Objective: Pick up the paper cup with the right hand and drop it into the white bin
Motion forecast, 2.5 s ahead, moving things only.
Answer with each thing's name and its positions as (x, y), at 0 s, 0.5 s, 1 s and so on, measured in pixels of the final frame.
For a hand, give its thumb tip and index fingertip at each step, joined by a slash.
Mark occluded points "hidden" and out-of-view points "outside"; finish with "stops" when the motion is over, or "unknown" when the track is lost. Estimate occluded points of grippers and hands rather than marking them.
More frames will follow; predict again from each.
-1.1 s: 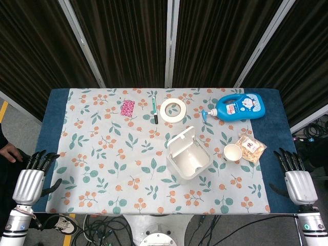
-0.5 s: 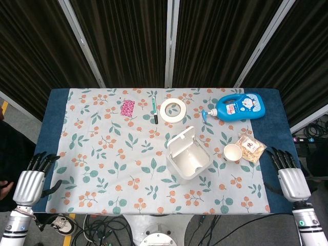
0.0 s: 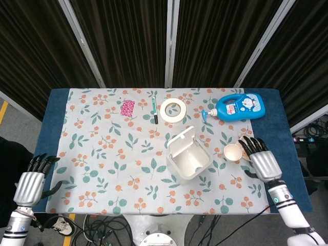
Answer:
white paper cup: (232, 153) (232, 153) (234, 150) (235, 147) (215, 151) (197, 156)
right robot hand: (245, 171)/(239, 140) (232, 165)/(226, 141) (233, 159)/(228, 141) (234, 154)/(230, 140) (216, 159)/(208, 142) (201, 166)/(188, 140)

